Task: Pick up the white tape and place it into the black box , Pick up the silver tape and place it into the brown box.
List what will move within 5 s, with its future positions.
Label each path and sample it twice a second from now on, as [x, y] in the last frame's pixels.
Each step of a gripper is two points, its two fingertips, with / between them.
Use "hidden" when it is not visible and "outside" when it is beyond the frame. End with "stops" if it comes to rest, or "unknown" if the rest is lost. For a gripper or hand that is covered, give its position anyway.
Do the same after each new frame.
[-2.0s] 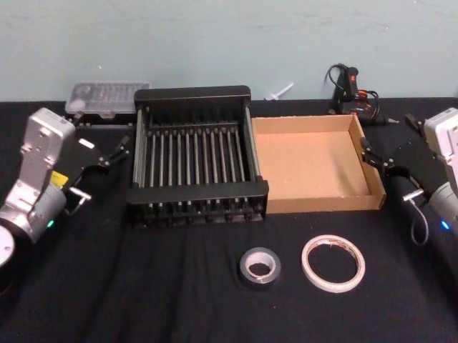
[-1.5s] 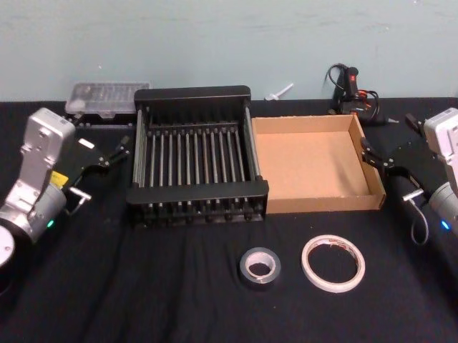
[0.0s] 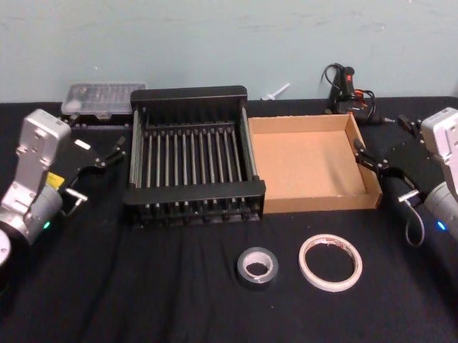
robot's right gripper: [360, 140]/[402, 119] [348, 155]/[388, 135] [338, 184]/[377, 164] [336, 215]/[374, 194] [332, 237]/[368, 216] [331, 247]/[366, 226] [329, 249]/[365, 229] [329, 252]/[364, 232] [329, 251]/[362, 232] [337, 246]/[354, 236] [345, 243]/[350, 241]

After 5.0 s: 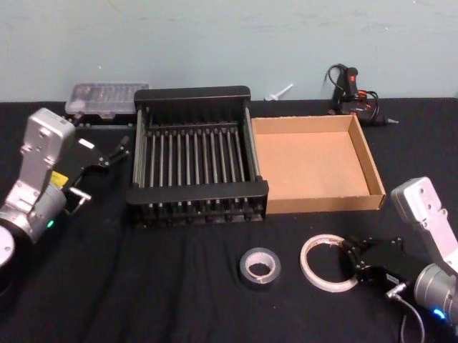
white tape roll: [331, 263] [331, 258] [332, 249] [334, 234] [336, 220] [334, 198] [320, 166] [298, 136] [265, 118] [228, 115] [209, 122]
robot's right gripper: [345, 243]/[350, 241] [346, 243]/[349, 241] [349, 225]/[353, 222] [356, 205]/[360, 203] [355, 202]/[359, 200] [353, 181]/[358, 178] [342, 143]/[346, 141] [319, 113]/[324, 110] [284, 98]/[288, 95] [242, 92]/[246, 89] [223, 104]/[226, 101]

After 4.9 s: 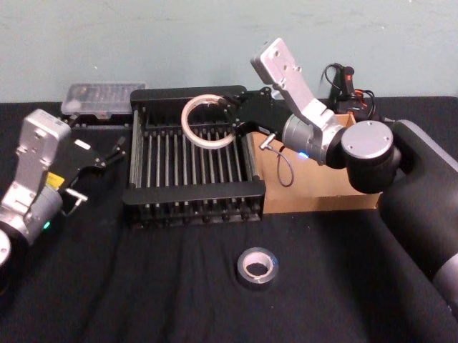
white tape roll: [209, 121] [207, 126] [209, 137] [212, 147] [214, 156] stops
robot's right gripper: [225, 101]/[228, 98] [223, 105]/[226, 102] [216, 109]/[230, 96] [210, 115]/[236, 90] [209, 116]/[238, 89] [236, 109]/[268, 82] [267, 134]/[301, 109] [279, 175]/[312, 150] [271, 217]/[302, 189] [257, 245]/[287, 216] [254, 257]/[283, 227]

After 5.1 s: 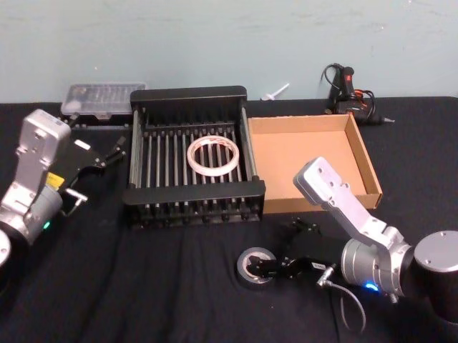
silver tape roll: [258, 269] [258, 269] [258, 268] [258, 267] [259, 264] [260, 262] [270, 255] [297, 237] [319, 214] [323, 173] [314, 149]
robot's right gripper: [254, 258]/[283, 228] [254, 261]/[282, 230] [252, 261]/[281, 231] [254, 259]/[279, 232] [261, 252]/[272, 239] [265, 248]/[270, 243] [264, 249]/[269, 243] [298, 237]/[303, 232] [326, 200]/[332, 195] [332, 158]/[339, 155] [322, 135]/[328, 133]

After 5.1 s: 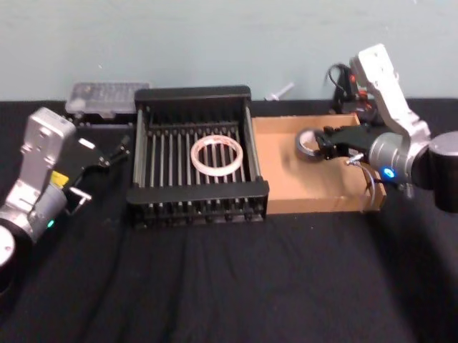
silver tape roll: [312, 145] [306, 151] [299, 156] stops
robot's right gripper: [319, 134]/[325, 132] [306, 140]/[311, 138] [305, 140]/[312, 137] [297, 142]/[318, 134] [291, 145]/[325, 132] [295, 124]/[331, 112] [315, 121]/[356, 107] [323, 129]/[365, 113] stops

